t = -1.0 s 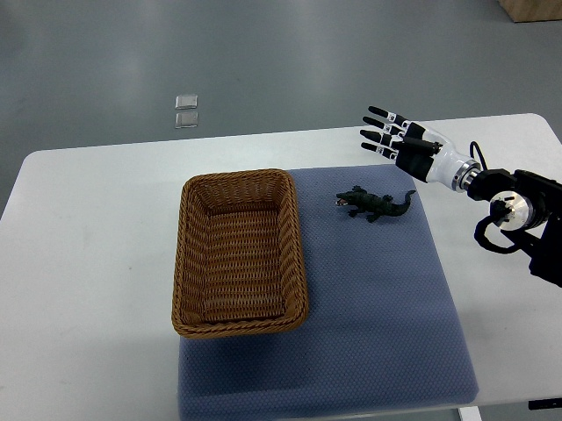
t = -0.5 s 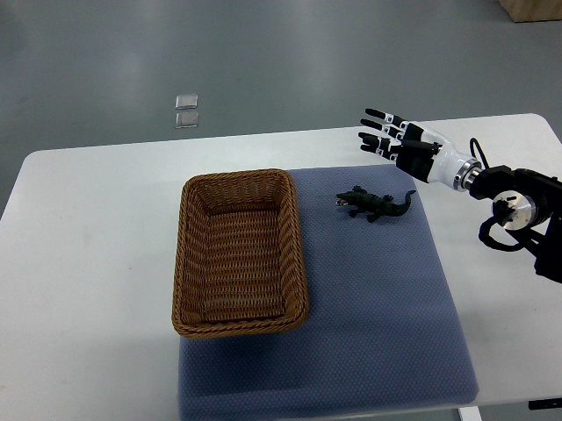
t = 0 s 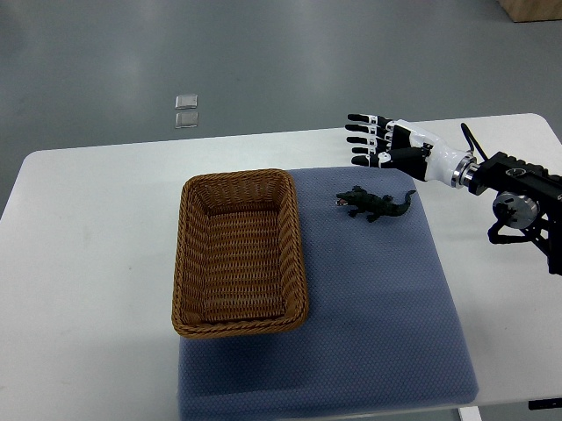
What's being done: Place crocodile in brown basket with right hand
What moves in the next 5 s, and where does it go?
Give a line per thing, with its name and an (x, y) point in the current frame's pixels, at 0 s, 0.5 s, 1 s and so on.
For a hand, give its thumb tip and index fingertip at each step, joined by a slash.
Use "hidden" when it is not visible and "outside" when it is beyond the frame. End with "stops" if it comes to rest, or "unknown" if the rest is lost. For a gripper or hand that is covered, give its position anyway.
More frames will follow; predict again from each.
dark green toy crocodile: (374, 203) (374, 203) (374, 203) (374, 203) (374, 203) (374, 203) (374, 208) (374, 205) (374, 203) (372, 196) (365, 175)
right robot hand: (352, 160)/(348, 117) (346, 186)/(324, 128) (361, 210)/(326, 158) (368, 220)/(327, 173) (369, 220)/(327, 180) (371, 219)/(335, 190) (368, 218)/(337, 196) (366, 211)/(339, 195) (364, 207)/(340, 195) (363, 198)/(338, 187) (356, 177)/(331, 165)

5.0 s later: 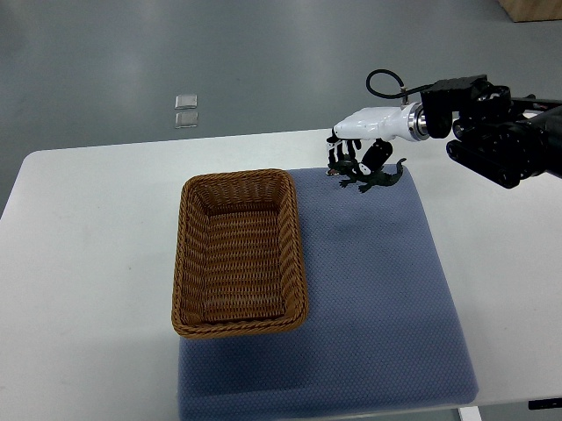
dark green toy crocodile: (365, 175) (316, 160) (260, 181) (268, 197) (246, 206) (238, 238) (235, 262) stops
right robot hand: (356, 176)/(331, 165) (310, 163)/(280, 153) (257, 186)/(221, 177) (264, 204)/(230, 197) (243, 213)/(208, 207) (235, 245)/(203, 243) (251, 263)/(174, 240) (205, 231)/(133, 181) (246, 137)/(232, 77) (313, 132)/(313, 92) (337, 132)/(345, 107)

